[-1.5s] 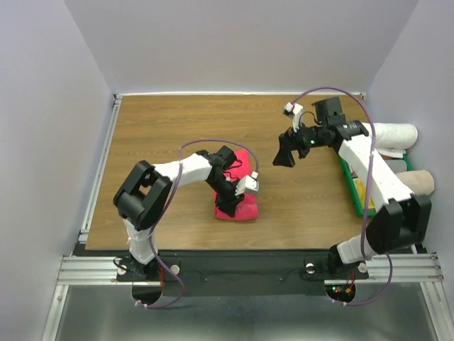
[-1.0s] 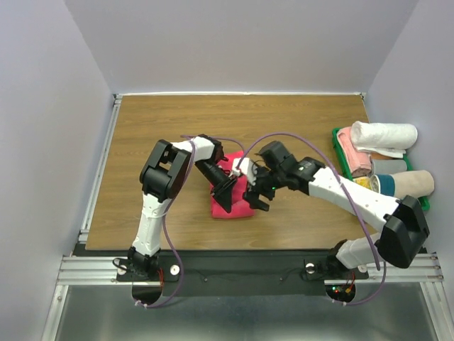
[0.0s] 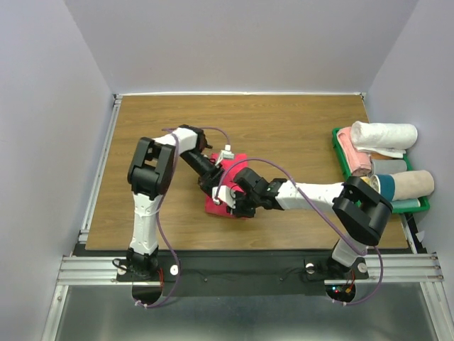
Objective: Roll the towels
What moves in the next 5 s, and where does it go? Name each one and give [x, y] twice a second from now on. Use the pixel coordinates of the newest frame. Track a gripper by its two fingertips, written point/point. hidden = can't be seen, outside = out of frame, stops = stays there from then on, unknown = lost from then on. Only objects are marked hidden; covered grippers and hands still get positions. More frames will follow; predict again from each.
bright pink towel: [227, 187] [226, 188] [224, 189] [224, 188] [224, 187] [223, 190] [221, 189] [221, 188] [220, 188] [216, 186] [215, 192]
robot's left gripper: [219, 196]/[220, 202] [175, 157]/[182, 173] [196, 182]/[198, 208] [222, 198]/[218, 221] [220, 206]/[219, 210] [221, 210]/[221, 214] [221, 205]/[221, 207] [221, 202]/[221, 203] [220, 201]/[220, 202] [206, 186]/[207, 191] [170, 152]/[179, 170]
robot's right gripper: [236, 216]/[236, 213] [235, 215]/[235, 212] [228, 217]/[229, 216] [229, 216]/[230, 216] [231, 212]/[233, 213] [240, 187]/[246, 189] [260, 169]/[269, 161] [232, 208]/[234, 186] [230, 205]/[231, 200] [228, 207]/[228, 203] [229, 210]/[229, 207]

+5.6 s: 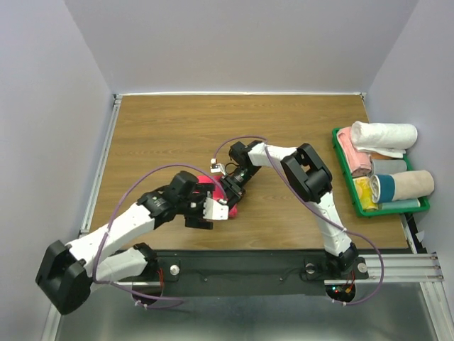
bright pink towel: [215, 197] [215, 197] [213, 196] [209, 193] [208, 193] [207, 194] [208, 194] [221, 188] [224, 183] [226, 186] [225, 189]
robot's left gripper: [207, 193]/[205, 217] [217, 204]/[216, 210] [214, 206]/[214, 211] [212, 199]/[212, 202] [210, 199]/[210, 202] [210, 199]/[210, 202] [211, 199]/[211, 202] [223, 194]/[223, 197] [228, 190]/[229, 193] [230, 193]/[231, 194] [229, 195]/[229, 196]
robot's right gripper: [226, 213]/[227, 213] [227, 212]/[229, 212] [230, 207]/[234, 209] [251, 173]/[256, 173] [243, 165]/[248, 165] [215, 177]/[223, 176] [229, 176]/[229, 176] [244, 168]/[244, 168] [238, 159]/[248, 160] [262, 148]/[269, 144] [239, 193]/[241, 177]

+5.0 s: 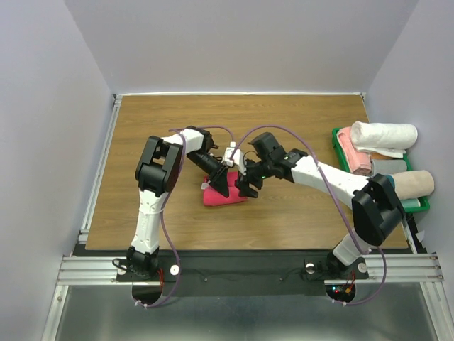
bright pink towel: [225, 190] [222, 191] [219, 192] [219, 193] [218, 196] [219, 202] [220, 202] [222, 202] [223, 202] stops
robot's left gripper: [229, 196]/[229, 197] [228, 198]/[228, 199] [220, 191]/[220, 197] [190, 159]/[194, 170] [176, 156]/[186, 180] [214, 195]/[211, 220] [219, 199]/[217, 218] [219, 194]/[217, 216] [221, 206]/[220, 210] [225, 200]/[225, 206] [228, 199]/[228, 203]
robot's right gripper: [238, 195]/[239, 179] [231, 198]/[231, 195] [230, 197]/[230, 197] [229, 200]/[229, 199] [226, 201]/[226, 201] [228, 206]/[229, 206] [229, 206]/[229, 206] [230, 207]/[230, 207] [232, 206]/[233, 206] [260, 169]/[267, 160] [257, 193]/[261, 179]

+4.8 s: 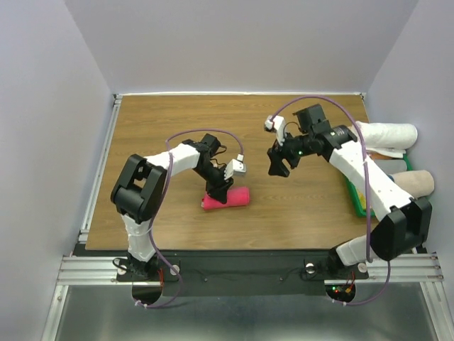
bright pink towel: [226, 198] [226, 203] [223, 210] [223, 215] [223, 218] [234, 205] [252, 181] [329, 127] [398, 142] [393, 156] [392, 162]
robot's left gripper: [227, 199]/[227, 203] [228, 202]/[228, 205] [225, 211]/[225, 213] [223, 215]/[223, 215] [221, 213]/[221, 214] [195, 195]/[198, 202] [181, 147]/[192, 163] [197, 146]/[207, 162] [200, 147]/[210, 162] [201, 150]/[210, 165] [201, 153]/[210, 168]
robot's right gripper: [268, 173]/[274, 159] [240, 208]/[242, 189] [233, 219]/[234, 197] [228, 224]/[228, 204] [226, 215]/[226, 211] [232, 218]/[232, 212] [256, 184]/[260, 181] [332, 124]/[337, 127] [397, 148]/[399, 154] [391, 158]/[392, 164] [394, 163]/[394, 168]

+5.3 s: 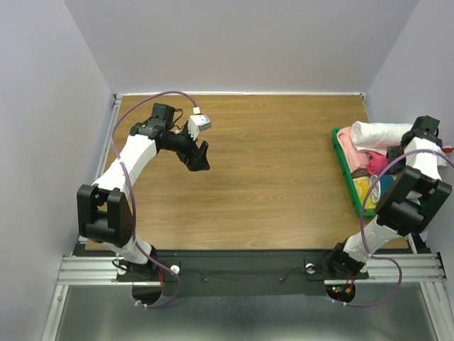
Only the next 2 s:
robot's left gripper: [201, 153]/[210, 168] [201, 152]/[210, 167] [201, 151]/[211, 165] [187, 142]/[202, 153] [166, 170]/[184, 180]
robot's right gripper: [392, 161]/[392, 172] [394, 148]/[397, 169] [387, 122]/[392, 147] [293, 116]/[314, 124] [264, 183]/[282, 175]

